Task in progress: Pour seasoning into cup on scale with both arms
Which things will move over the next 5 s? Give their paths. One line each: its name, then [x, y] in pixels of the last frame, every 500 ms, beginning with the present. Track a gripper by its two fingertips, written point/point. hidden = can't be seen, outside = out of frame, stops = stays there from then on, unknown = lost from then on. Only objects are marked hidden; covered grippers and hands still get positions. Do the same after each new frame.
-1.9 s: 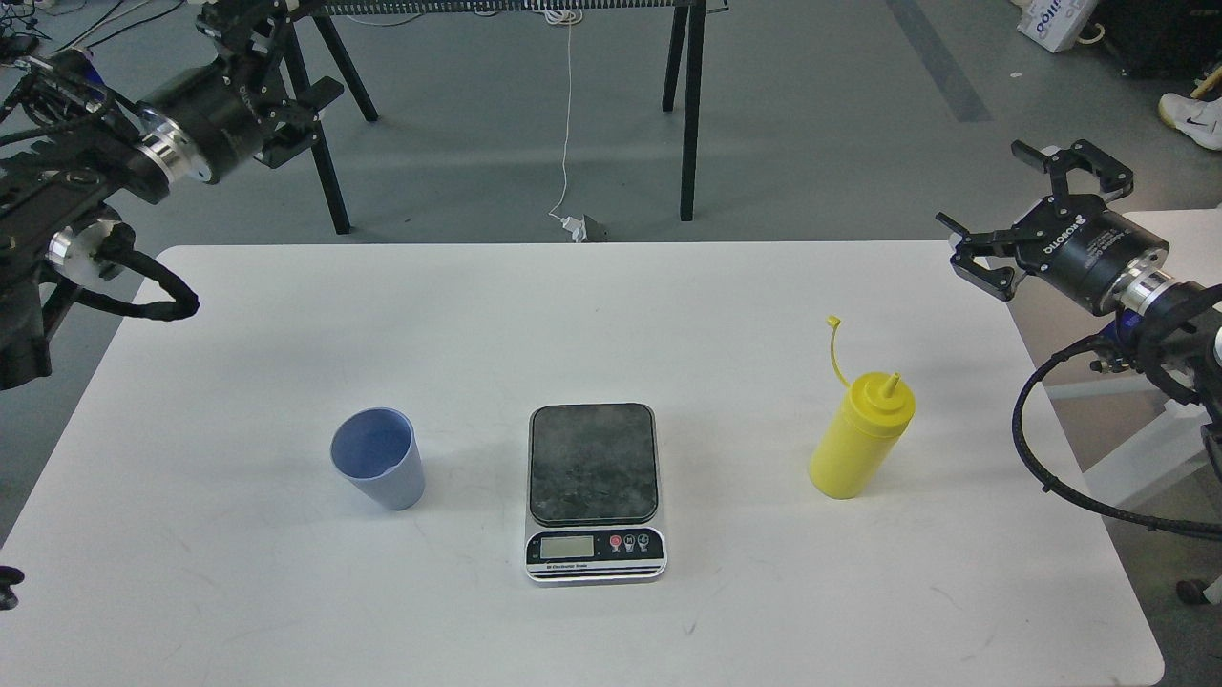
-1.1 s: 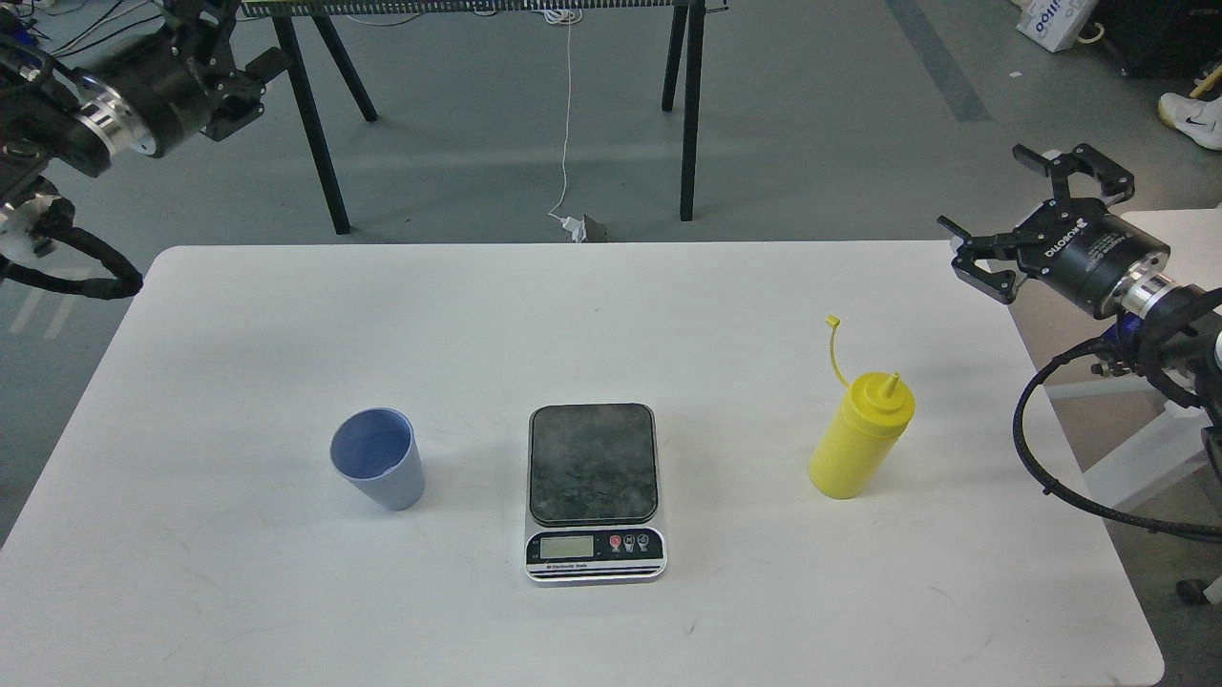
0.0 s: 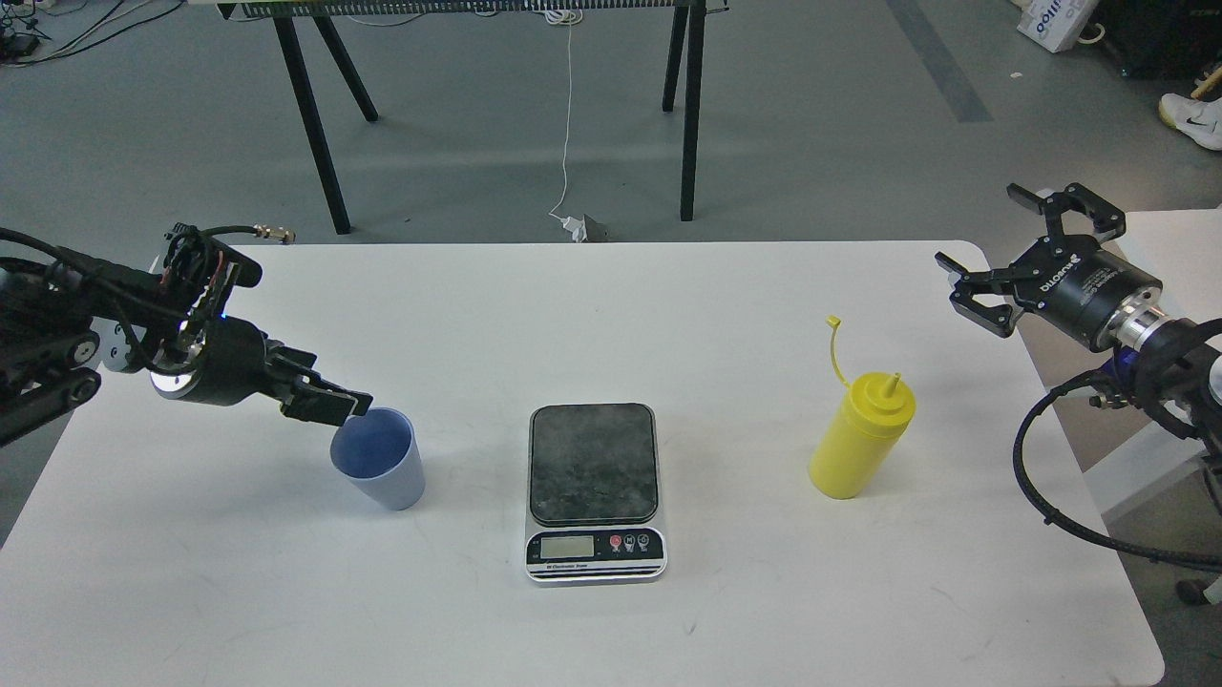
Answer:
blue plastic cup: [378, 458] [378, 458] [378, 458] [379, 460] [392, 457] [466, 442] [540, 427] [568, 427] [580, 430] [590, 427] [590, 427]
robot's left gripper: [366, 411]/[316, 371] [390, 446]/[342, 406] [371, 466]/[327, 432] [376, 451]/[362, 440] [365, 441]/[365, 441] [487, 349]/[487, 349] [557, 402]/[557, 402] [560, 409]/[556, 403] [577, 423]/[554, 396] [580, 349]/[536, 324] [498, 105]/[461, 138]
robot's right gripper: [1005, 194]/[939, 255] [1008, 191]/[941, 252] [1010, 191]/[943, 252] [1014, 202]/[947, 262] [1015, 203]/[948, 262] [1012, 204]/[945, 263] [1020, 209]/[953, 267] [1020, 210]/[953, 268] [1021, 212]/[954, 270] [1014, 216]/[949, 275] [1012, 218]/[947, 277]

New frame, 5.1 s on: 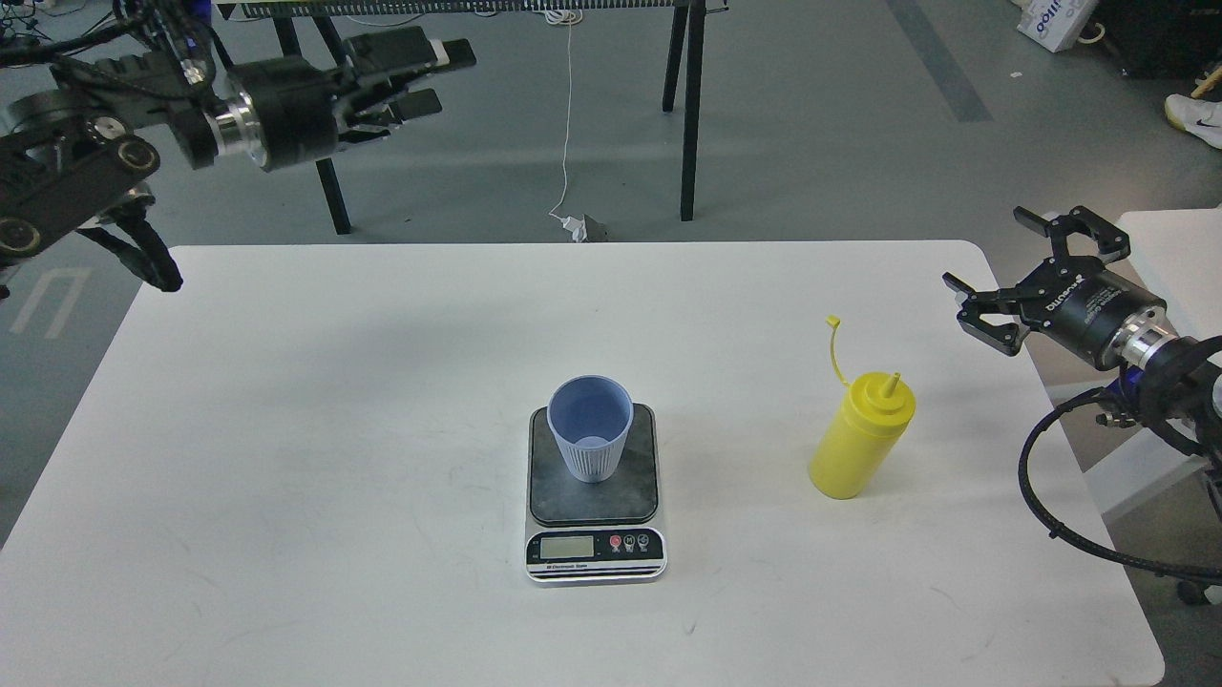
yellow squeeze bottle: [861, 435] [861, 435] [861, 435] [861, 435] [861, 435] [861, 435] [861, 435] [861, 435] [863, 408] [865, 376] [861, 274]
robot's left gripper: [459, 41]/[430, 89] [300, 0]/[301, 74] [271, 10]/[277, 85] [279, 38]/[281, 109] [284, 52]/[285, 122] [283, 77]/[283, 145] [284, 82]/[284, 150] [282, 87]/[282, 154] stops
robot's right gripper: [1011, 217]/[947, 275] [1016, 201]/[949, 261] [1084, 156]/[1003, 217] [1120, 279]/[1037, 318] [1010, 436]/[945, 479] [937, 468]/[876, 507] [918, 454]/[858, 492] [899, 437]/[841, 476] [870, 440]/[826, 470] [838, 455]/[834, 458] [867, 266]/[866, 267]

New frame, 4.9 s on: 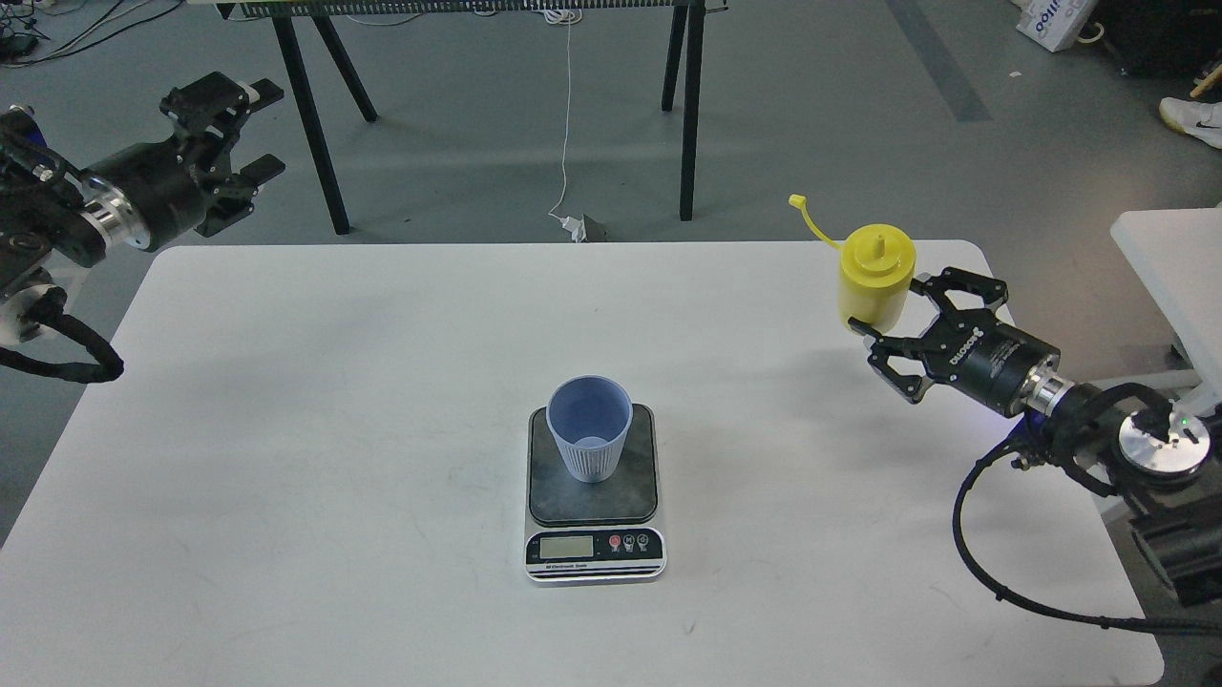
yellow squeeze bottle: [874, 281] [753, 222] [646, 193] [596, 237] [601, 215] [620, 176] [645, 118] [760, 239] [870, 361] [856, 426] [858, 429]
robot's left gripper: [280, 93]/[281, 160] [256, 73]/[271, 145] [232, 103]/[250, 175] [227, 109]/[244, 181] [230, 111]/[246, 183] [230, 113]/[246, 185] [233, 118]/[247, 189] stops
robot's right gripper: [866, 303]/[865, 304] [755, 119]/[755, 120] [648, 158]/[650, 159] [586, 206]/[588, 207] [587, 216]/[589, 217] [590, 222]/[592, 222] [665, 87]/[666, 90] [857, 170]/[855, 171] [854, 384]/[852, 386] [855, 436]/[830, 454] [887, 452]/[831, 492]

